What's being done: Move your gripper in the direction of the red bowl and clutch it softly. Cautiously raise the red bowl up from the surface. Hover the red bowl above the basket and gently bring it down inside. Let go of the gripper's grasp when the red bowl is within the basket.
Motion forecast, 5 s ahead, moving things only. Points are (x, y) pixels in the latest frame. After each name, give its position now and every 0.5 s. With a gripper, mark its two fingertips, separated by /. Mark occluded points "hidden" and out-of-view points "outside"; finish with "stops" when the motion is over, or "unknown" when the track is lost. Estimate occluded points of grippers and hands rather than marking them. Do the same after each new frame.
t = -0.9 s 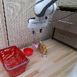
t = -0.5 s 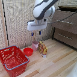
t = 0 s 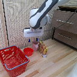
red bowl: (28, 52) (28, 52) (28, 52) (28, 52) (28, 52) (27, 48) (27, 42) (25, 38) (19, 40) (13, 46) (11, 53)
yellow patterned snack box: (43, 49) (44, 49) (46, 49) (49, 51) (50, 52) stops
gripper: (37, 40)/(30, 41) (36, 47)/(29, 48) (36, 52)/(29, 53) (36, 54)/(30, 54) (33, 53)/(32, 53) (33, 47)/(32, 47) (33, 41)/(33, 41) (31, 36)/(31, 36) (26, 37)/(26, 37) (20, 44)/(19, 44) (17, 51)/(17, 51)

